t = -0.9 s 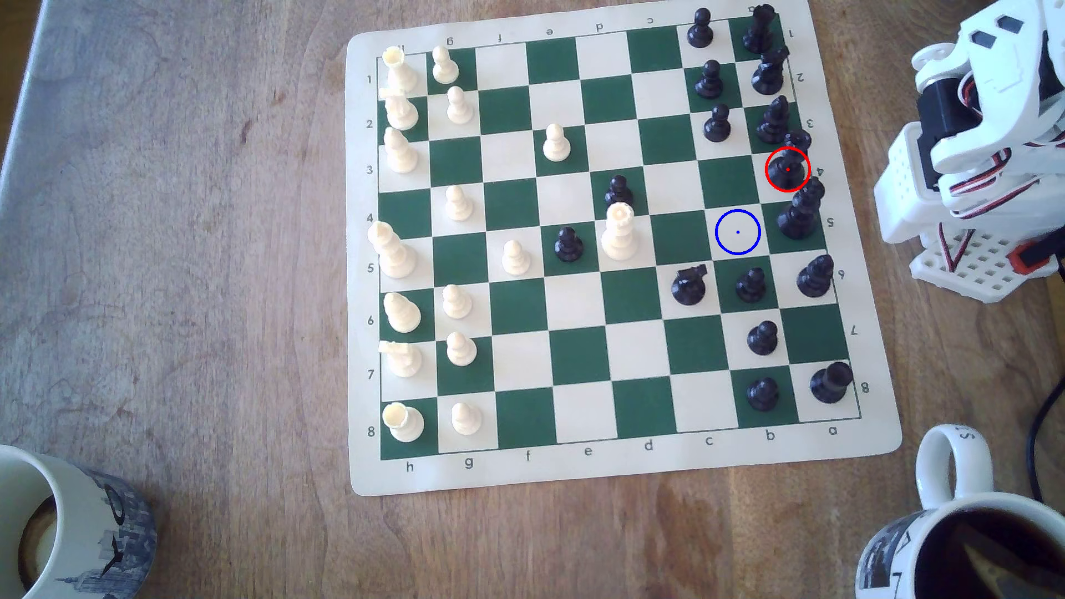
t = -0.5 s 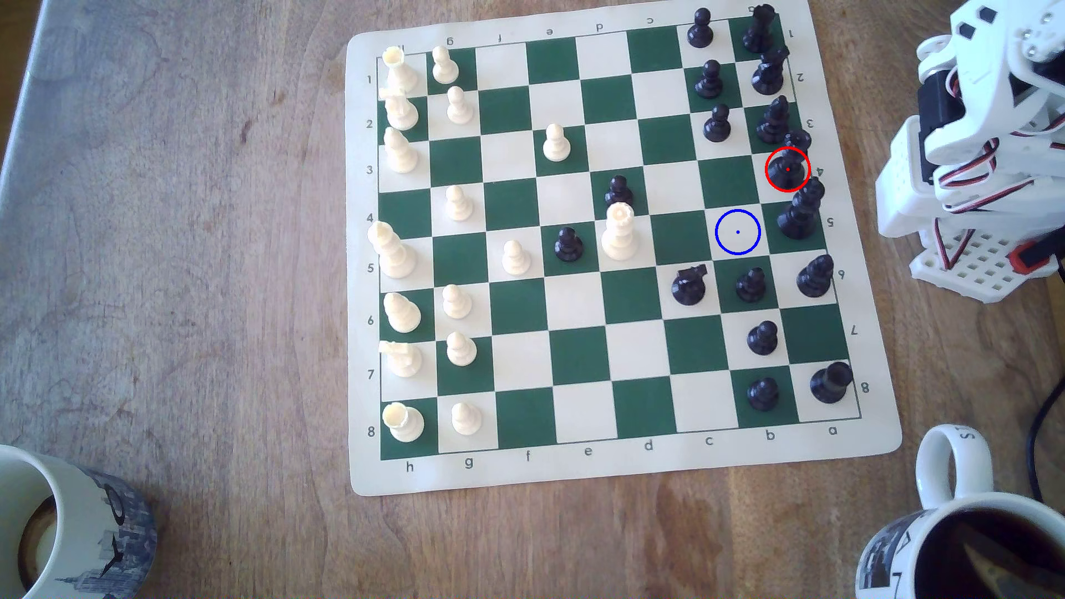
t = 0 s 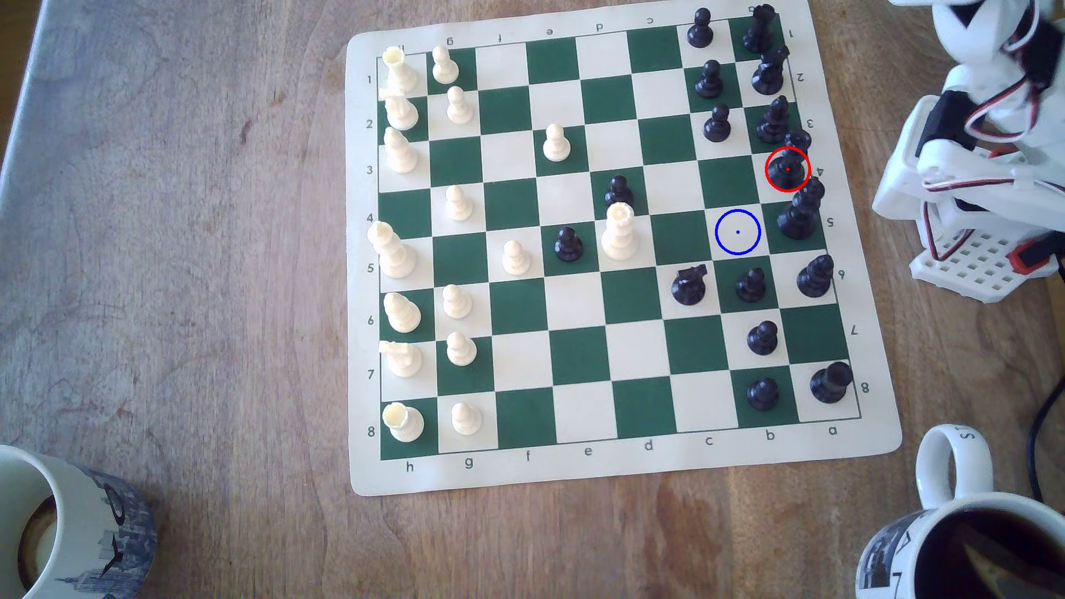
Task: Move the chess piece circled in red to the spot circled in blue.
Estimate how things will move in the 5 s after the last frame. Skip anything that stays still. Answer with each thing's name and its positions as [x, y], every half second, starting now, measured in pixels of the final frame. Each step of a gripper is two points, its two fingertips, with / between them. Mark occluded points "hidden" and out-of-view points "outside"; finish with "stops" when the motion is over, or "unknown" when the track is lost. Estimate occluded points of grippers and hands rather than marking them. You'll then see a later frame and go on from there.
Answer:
gripper: outside outside [816, 16]/[816, 16] [810, 76]/[810, 76] [810, 120]/[833, 132] [794, 133]/[819, 145] [786, 139]/[809, 150] [780, 139]/[797, 147] [780, 144]/[794, 150] [785, 125]/[799, 131] [762, 144]/[777, 148]

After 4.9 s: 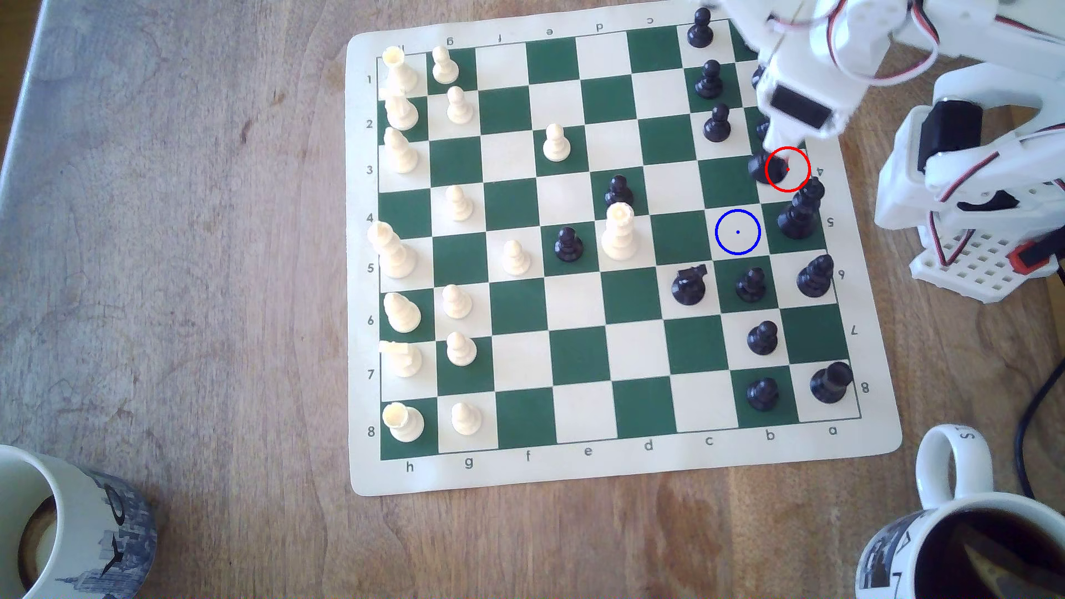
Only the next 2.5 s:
black chess queen: [774, 160] [754, 190] [741, 216] [747, 222] stops
gripper: [766, 136]/[782, 141] [737, 177]/[752, 179] [728, 202]/[743, 203] [732, 208]/[747, 209] stops

